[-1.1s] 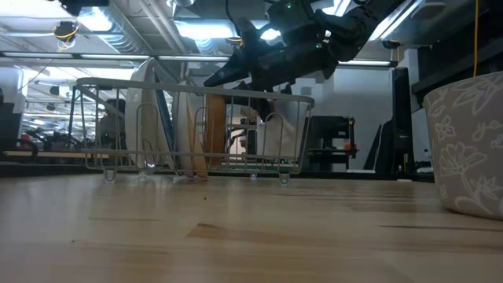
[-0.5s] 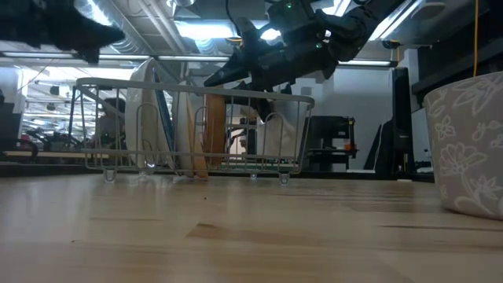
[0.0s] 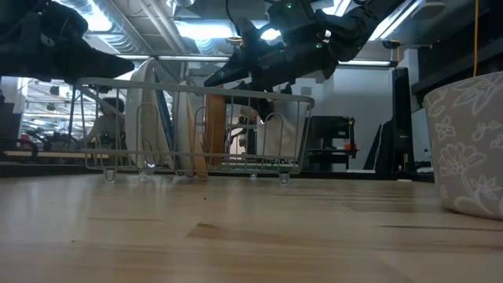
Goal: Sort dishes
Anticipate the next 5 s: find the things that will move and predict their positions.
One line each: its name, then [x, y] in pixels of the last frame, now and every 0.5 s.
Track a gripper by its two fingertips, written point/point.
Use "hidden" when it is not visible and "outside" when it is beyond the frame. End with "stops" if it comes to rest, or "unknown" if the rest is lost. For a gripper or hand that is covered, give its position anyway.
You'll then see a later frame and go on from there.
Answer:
wire dish rack: [195, 129] [195, 129] [195, 129] [197, 129] [199, 129] [199, 129] [207, 129] [224, 129] [234, 129] [238, 129] [240, 129]
robot's right gripper: [205, 87]/[211, 100] [205, 86]/[211, 100] [205, 87]/[211, 100] [205, 87]/[211, 100] [204, 84]/[213, 104] [204, 83]/[216, 111] [209, 98]/[227, 129] [224, 103]/[246, 128] [231, 102]/[256, 124] [248, 102]/[273, 114] [300, 92]/[308, 95]

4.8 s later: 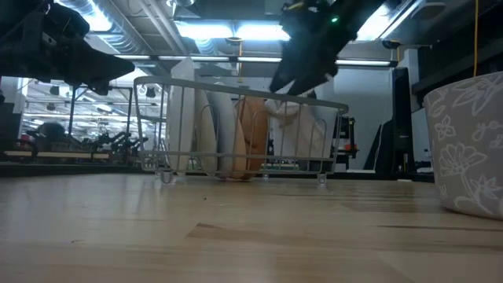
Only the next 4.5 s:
robot's right gripper: [271, 92]/[288, 98] [336, 66]/[335, 73] [422, 56]/[403, 67] [466, 68]/[424, 87] [495, 49]/[429, 57] [472, 54]/[421, 49] [444, 57]/[405, 51] [426, 74]/[394, 74] stops

